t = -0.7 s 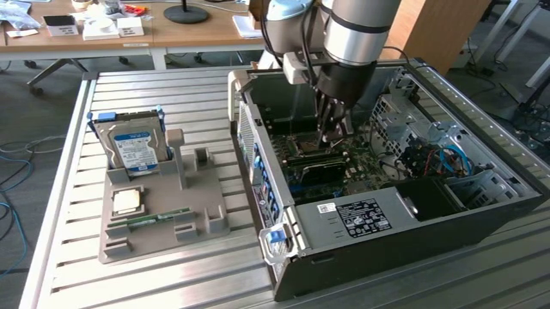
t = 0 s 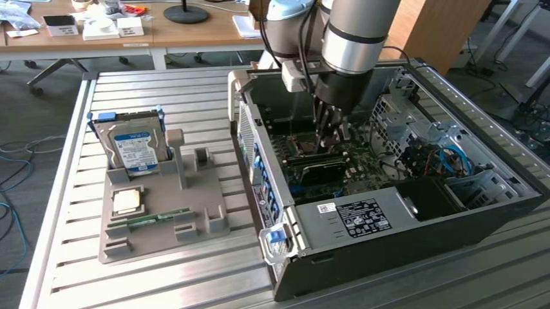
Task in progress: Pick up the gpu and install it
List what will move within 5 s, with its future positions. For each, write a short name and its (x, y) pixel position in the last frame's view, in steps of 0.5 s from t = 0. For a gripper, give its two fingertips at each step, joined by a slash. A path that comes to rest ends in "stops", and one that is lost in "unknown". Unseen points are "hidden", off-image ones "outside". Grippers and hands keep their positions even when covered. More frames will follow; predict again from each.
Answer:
gripper: (321, 149)/(321, 149) (320, 151)/(321, 151) (320, 151)/(320, 152) (319, 154)/(320, 155) (318, 157)/(319, 158) (318, 158)/(318, 158) stops

